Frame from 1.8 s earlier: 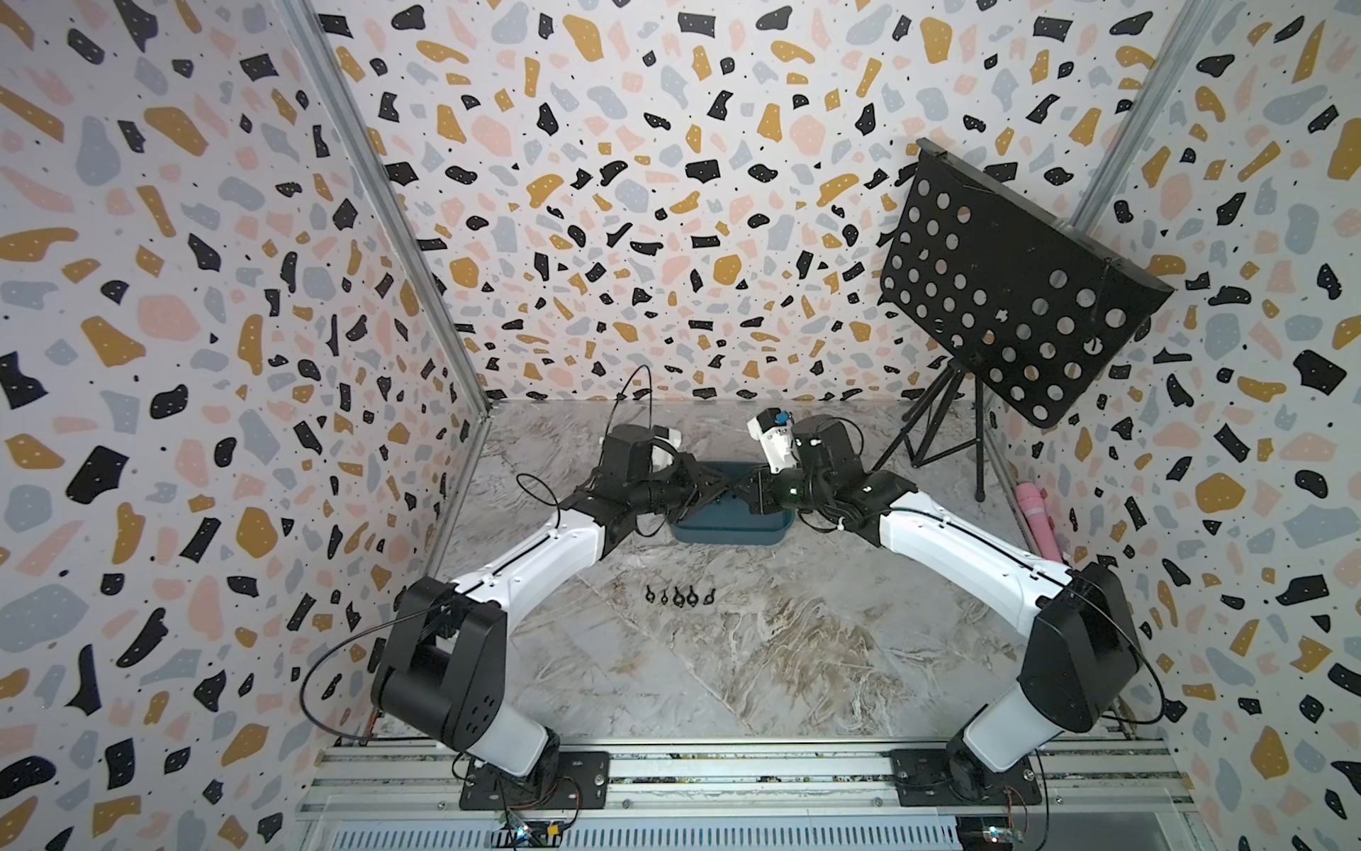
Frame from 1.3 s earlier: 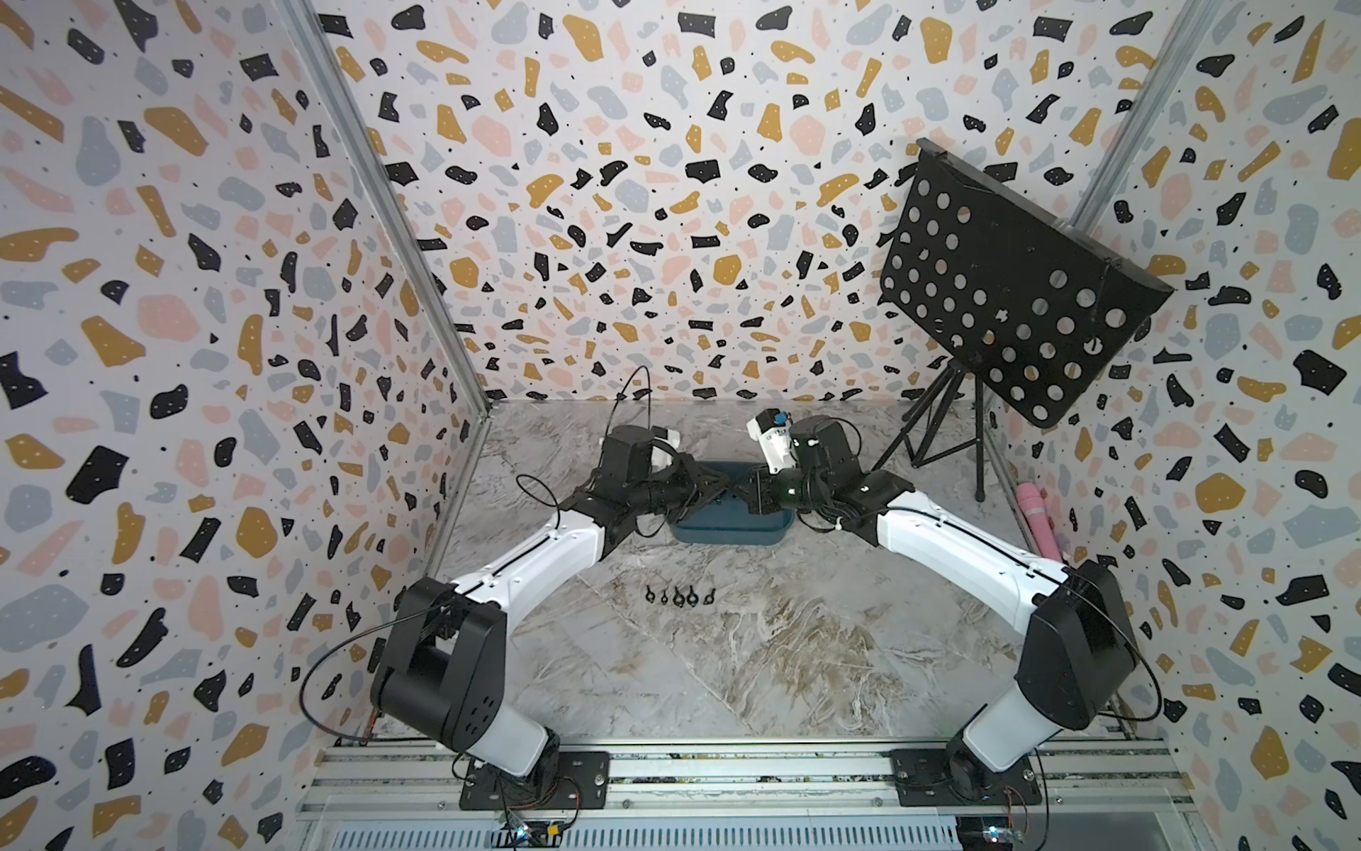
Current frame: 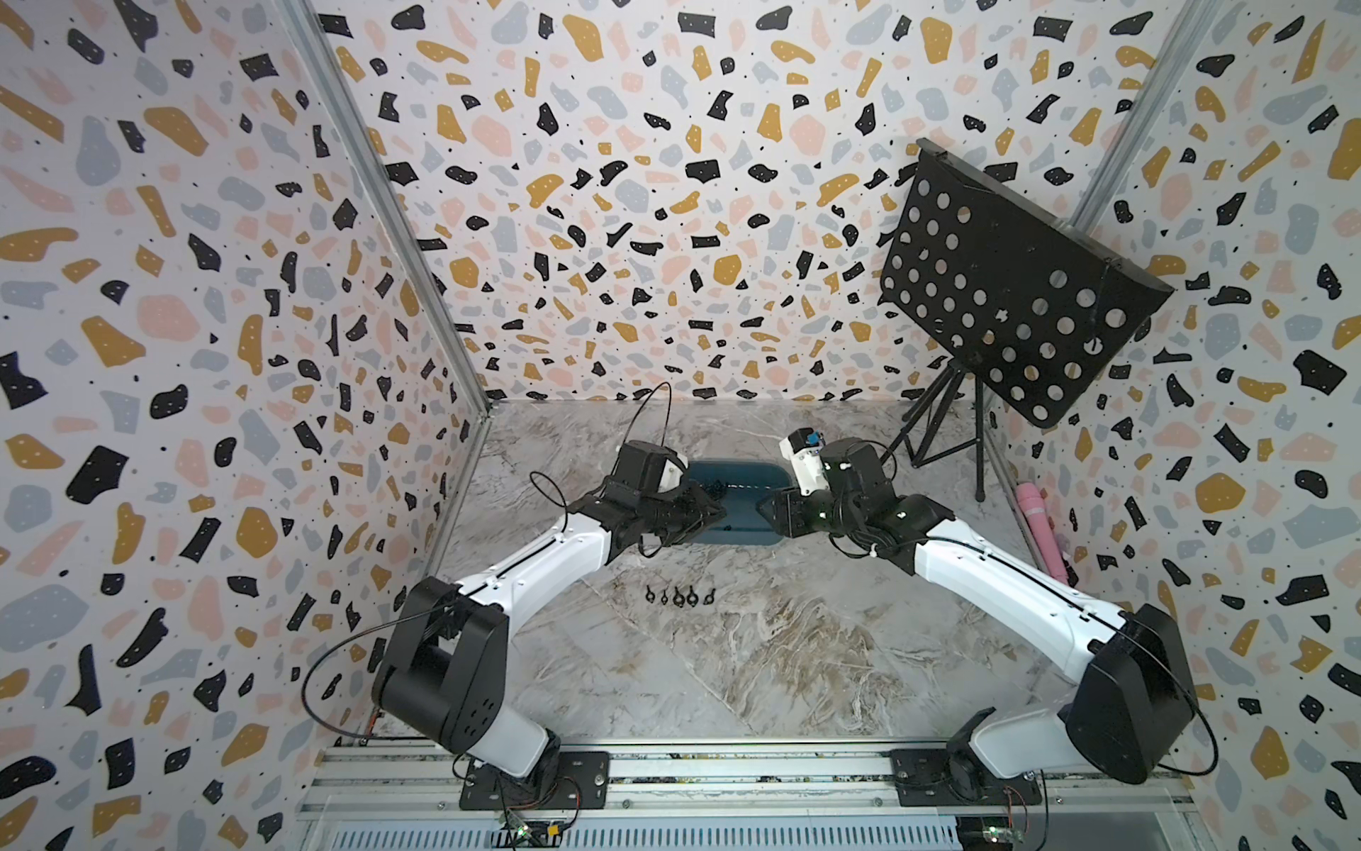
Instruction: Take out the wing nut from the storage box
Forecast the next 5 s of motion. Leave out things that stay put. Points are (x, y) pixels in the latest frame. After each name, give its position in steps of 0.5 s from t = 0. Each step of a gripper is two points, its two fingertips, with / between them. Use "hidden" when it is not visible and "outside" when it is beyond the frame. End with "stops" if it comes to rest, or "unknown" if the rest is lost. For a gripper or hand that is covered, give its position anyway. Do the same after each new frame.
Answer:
teal storage box: (729, 502) (729, 502) (754, 516) (767, 523) stops
black wing nut: (721, 494) (715, 491) (734, 504) (743, 510) stops
small black wing nut: (723, 491) (723, 491) (744, 504) (754, 510) (755, 511) (755, 511) (755, 511) (755, 511) (755, 511) (755, 511) hidden
left gripper: (725, 504)/(719, 517) (689, 491)/(676, 511) (681, 484)/(688, 506) stops
right gripper: (757, 504)/(763, 519) (738, 500)/(744, 515) (776, 526)/(784, 539) (776, 521)/(784, 534) (754, 511)/(763, 521) (741, 511)/(752, 519) (749, 517)/(760, 526) (761, 519)/(772, 530) (762, 512)/(772, 523) (756, 510)/(766, 521) (740, 506)/(750, 515)

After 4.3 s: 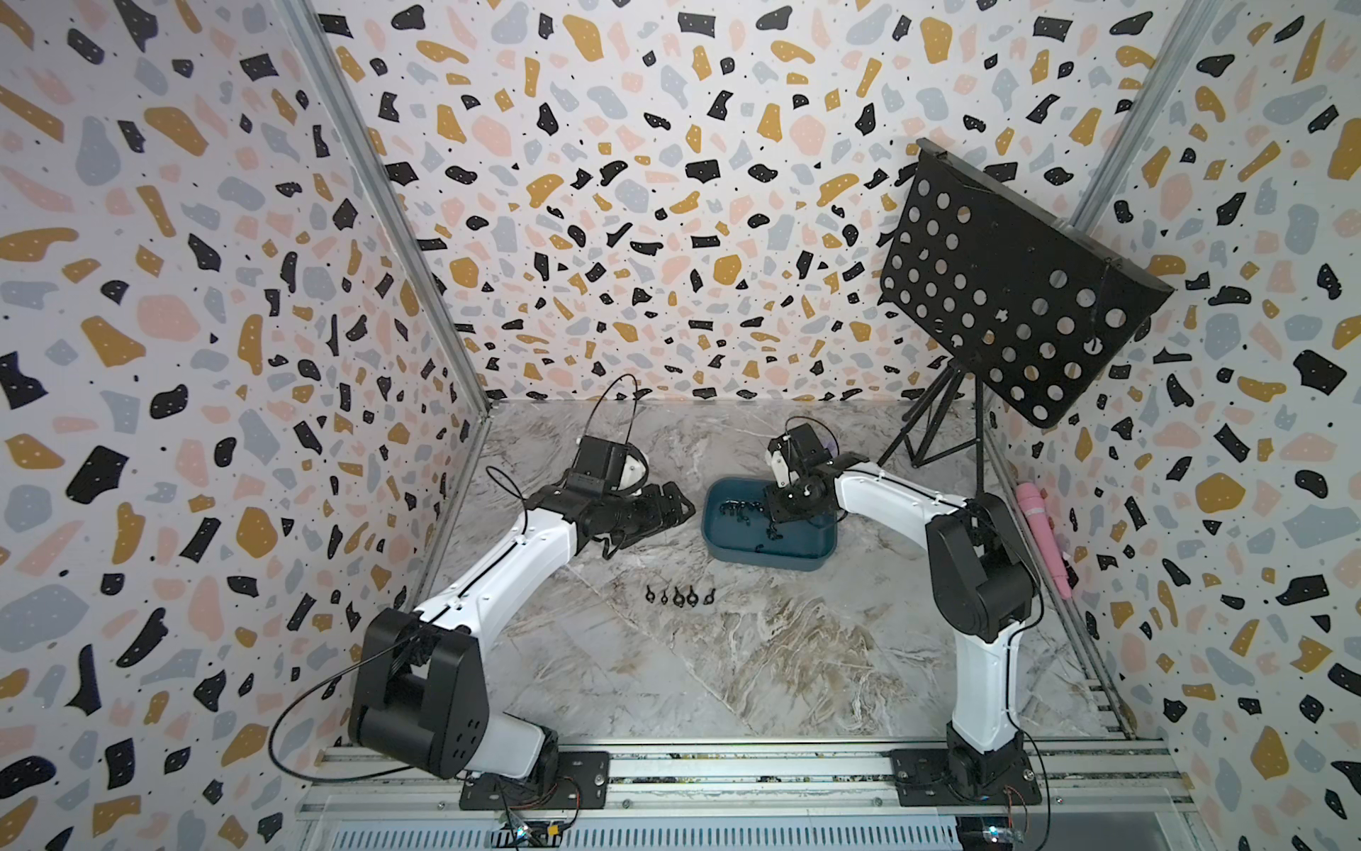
left gripper: (676, 487)/(693, 511) (676, 487)/(693, 513) (683, 491)/(698, 517) (683, 491)/(698, 517) (683, 491)/(698, 517) (683, 491)/(698, 517) (683, 491)/(698, 517) (683, 483)/(699, 507) (711, 485)/(725, 507) (730, 492)/(740, 511) (737, 499)/(744, 513)
right gripper: (766, 511)/(774, 523) (742, 508)/(753, 517) (738, 502)/(746, 513) (735, 500)/(745, 512) (733, 499)/(743, 511) (728, 504)/(741, 515) (732, 506)/(740, 514) (751, 500)/(755, 506) (759, 505)/(762, 513) (755, 510)/(757, 517) (747, 509)/(750, 515)

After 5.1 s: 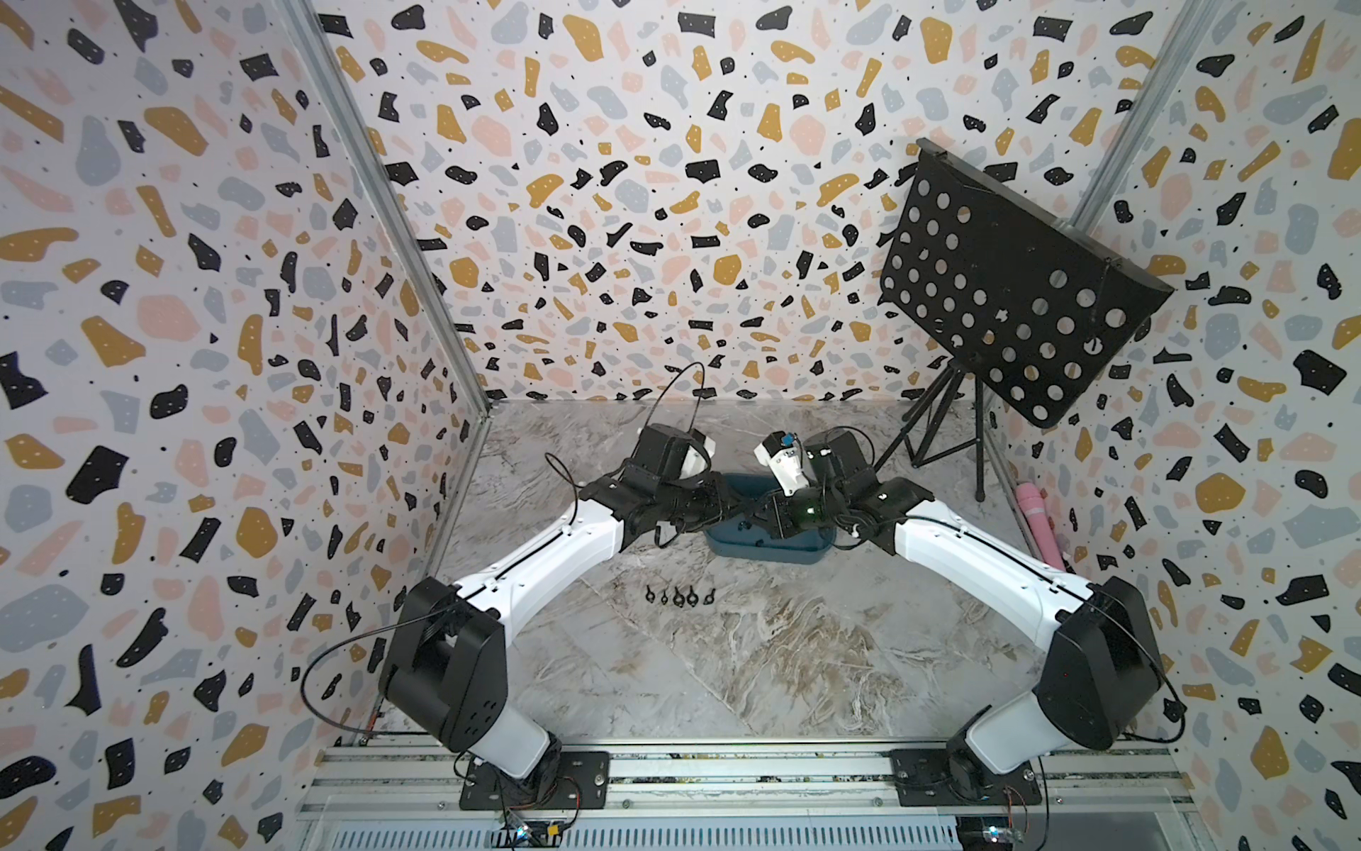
black wing nut: (746, 511) (745, 511) (740, 534) (735, 563) (730, 592) stops
left gripper: (738, 500)/(744, 513) (743, 505)/(744, 513) (741, 529)/(739, 534) (737, 557)/(733, 561) (732, 586)/(726, 588) (737, 575)/(728, 579) (741, 544)/(731, 551) (741, 510)/(729, 521) (751, 508)/(735, 517) stops
right gripper: (746, 508)/(749, 515) (748, 507)/(750, 520) (760, 518)/(767, 537) (775, 533)/(786, 556) (790, 548)/(806, 575) (795, 550)/(811, 578) (799, 547)/(813, 575) (803, 540)/(816, 569) (808, 535)/(819, 566) stops

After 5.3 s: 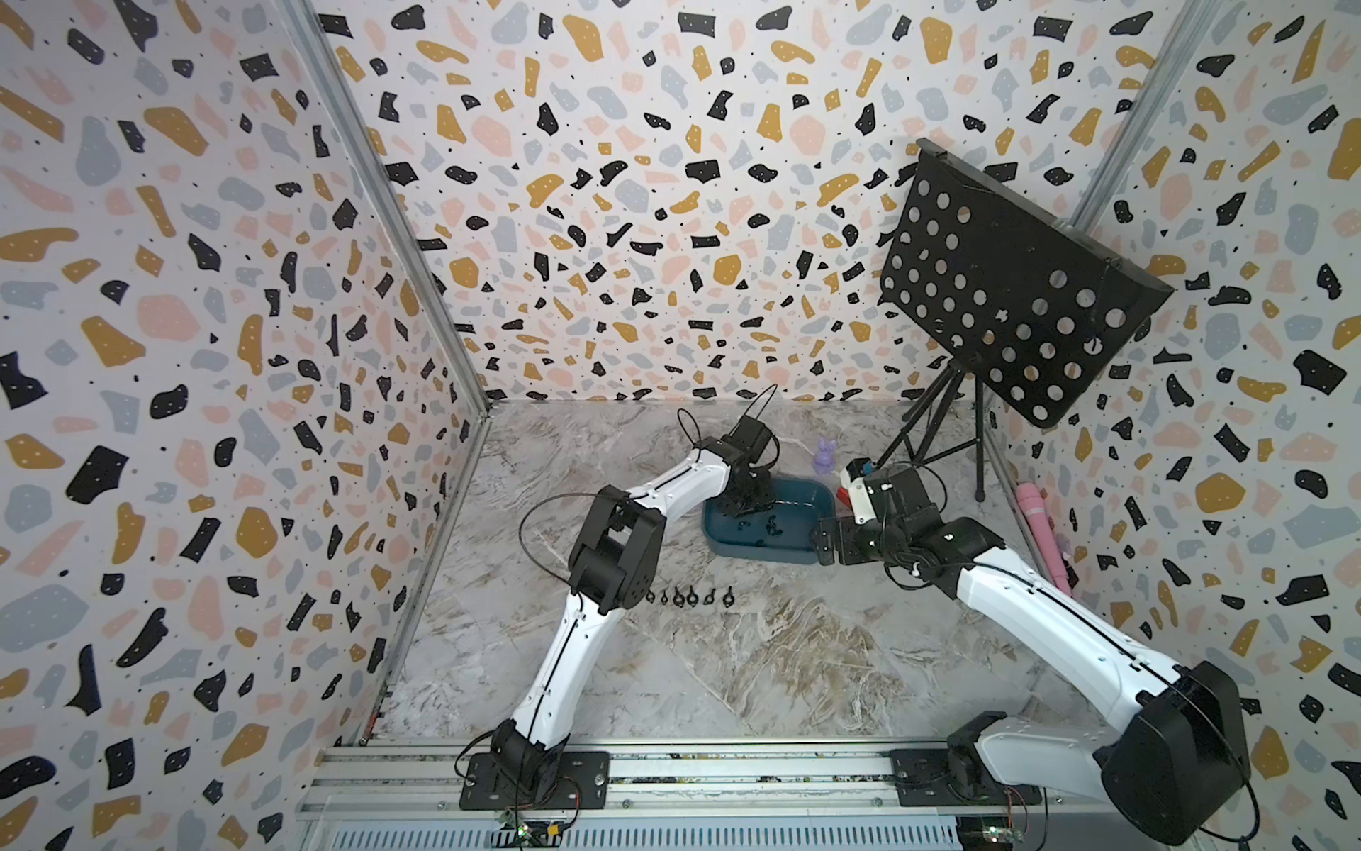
right gripper: (812, 532)/(821, 564) (812, 532)/(821, 564) (812, 532)/(821, 564) (809, 527)/(818, 556) (793, 517)/(804, 541) (780, 501)/(788, 520) (771, 490)/(776, 505) (763, 485)/(768, 500) stops

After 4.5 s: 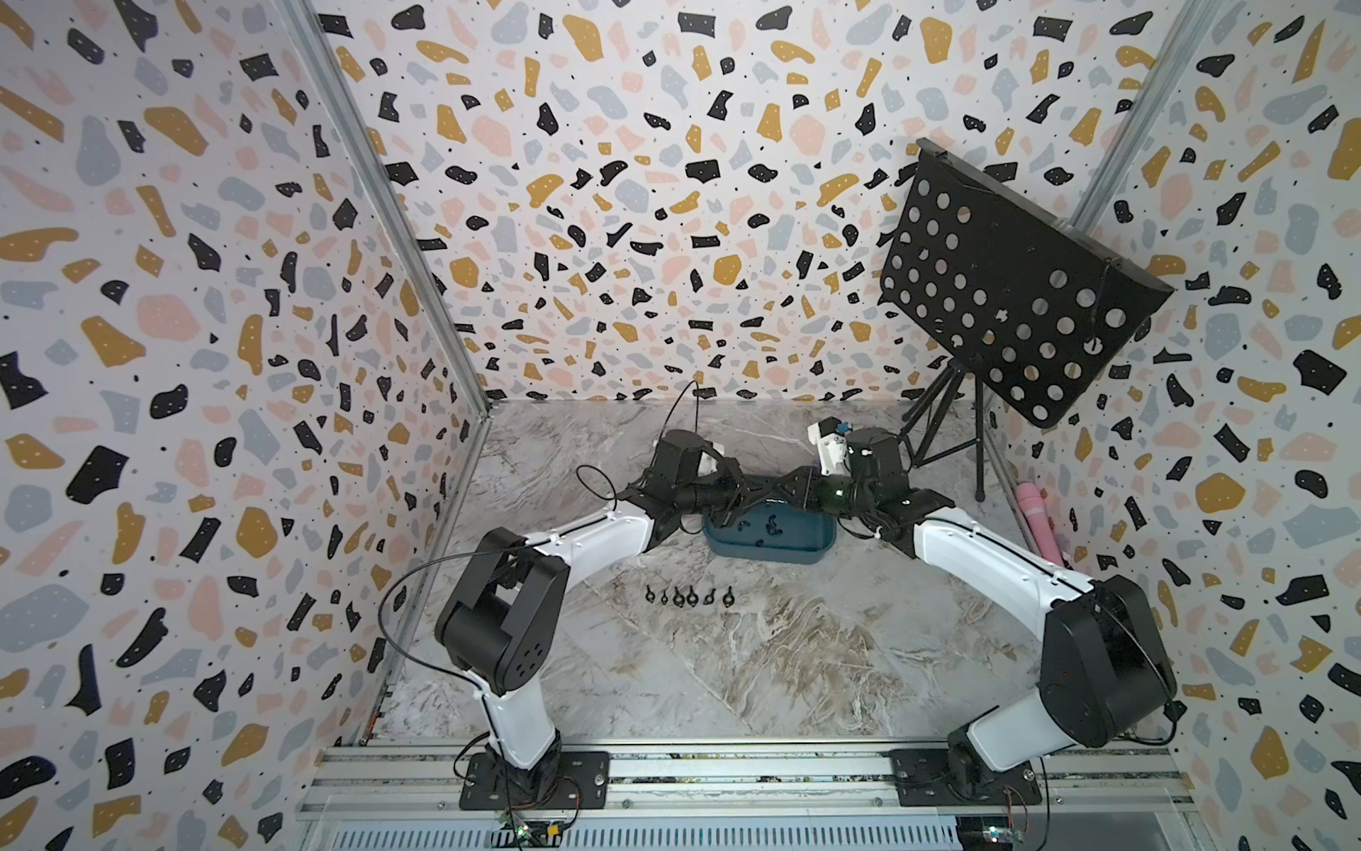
small black wing nut: (757, 494) (757, 491) (758, 488) (759, 484) (761, 479) (765, 474) (771, 493) (772, 552) (762, 603) (751, 606) (745, 600)
left gripper: (757, 491)/(755, 498) (757, 489)/(755, 496) (758, 485)/(756, 492) (759, 480)/(757, 489) (761, 475)/(759, 483) (763, 469)/(761, 480) (752, 454)/(736, 476) (697, 451)/(712, 473) (668, 475)/(693, 500) (659, 488)/(685, 515) (657, 491)/(683, 519)
right gripper: (759, 485)/(763, 498) (759, 485)/(761, 496) (759, 483)/(761, 492) (759, 482)/(761, 489) (762, 475)/(763, 482) (766, 470)/(767, 477) (769, 491)/(771, 497) (770, 548)/(772, 555) (760, 601)/(765, 607) (749, 605)/(753, 611) (742, 600)/(747, 606)

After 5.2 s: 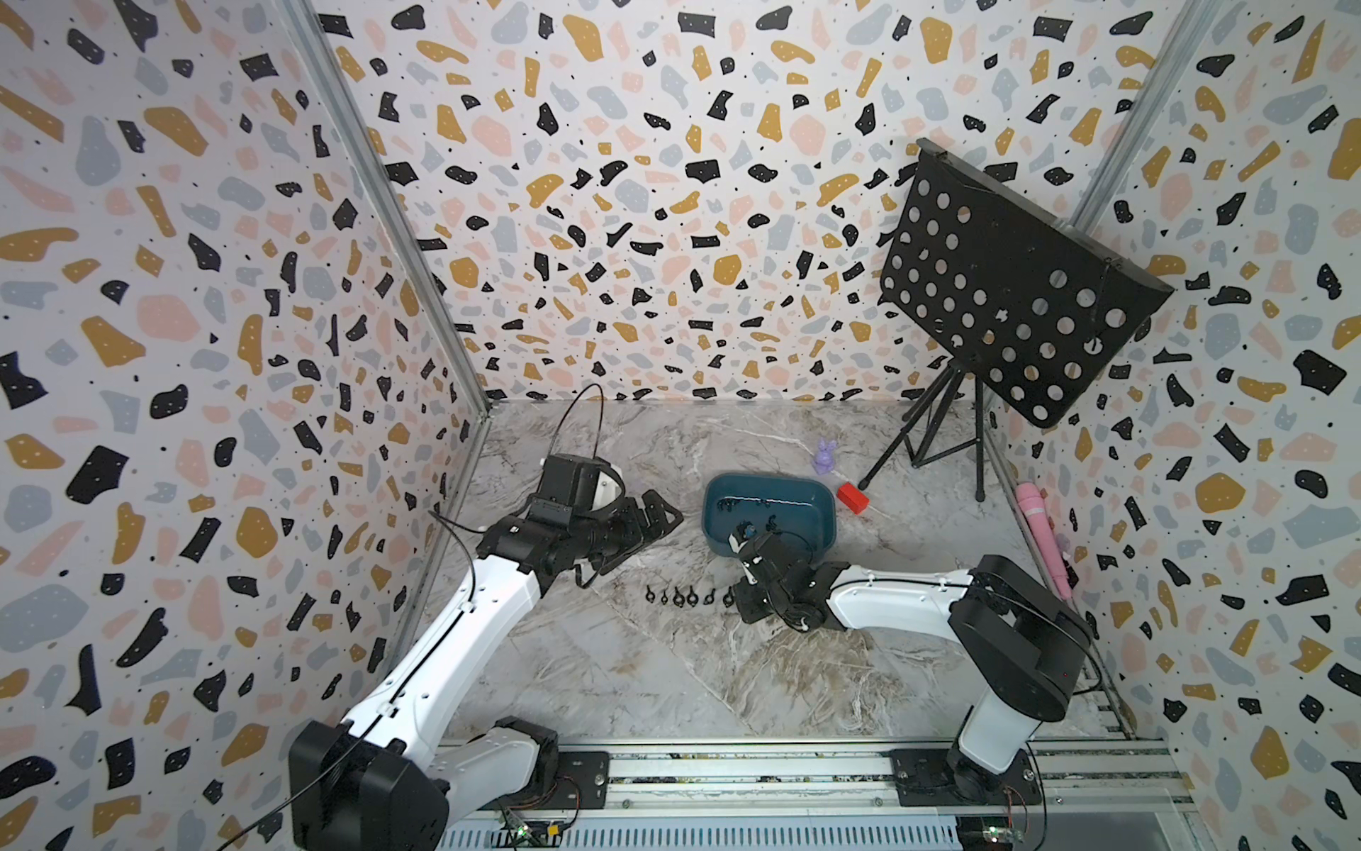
teal storage box: (770, 517) (770, 517) (770, 517) (770, 517) (770, 517) (769, 516) (768, 512) (780, 520) (787, 522) (793, 524) (797, 525)
right gripper: (740, 598)/(746, 604) (738, 598)/(749, 608) (750, 562)/(760, 579) (780, 519)/(788, 538) (807, 516)/(817, 533) (819, 514)/(831, 526) (822, 507)/(832, 514) (835, 518)/(843, 526) (840, 521)/(849, 529) stops

